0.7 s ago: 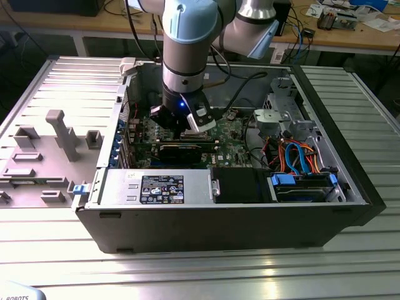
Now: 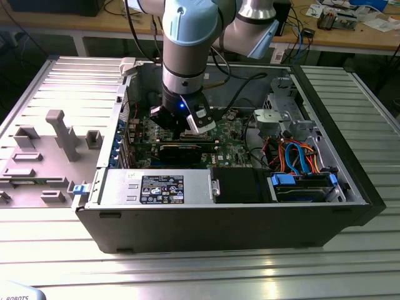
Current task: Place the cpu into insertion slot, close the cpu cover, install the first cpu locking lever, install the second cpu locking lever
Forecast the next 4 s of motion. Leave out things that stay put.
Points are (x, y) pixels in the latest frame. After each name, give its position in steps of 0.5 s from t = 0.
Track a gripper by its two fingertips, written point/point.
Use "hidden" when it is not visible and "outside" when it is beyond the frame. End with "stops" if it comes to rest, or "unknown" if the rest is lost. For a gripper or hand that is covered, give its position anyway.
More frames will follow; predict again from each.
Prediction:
gripper: (177, 136)/(177, 136) (177, 136)/(176, 136) (177, 137)/(176, 137) (176, 136)/(176, 136) (176, 136)/(175, 136) (175, 136)/(175, 136) (175, 136)/(175, 136) (174, 131)/(174, 131) (174, 127)/(174, 127)

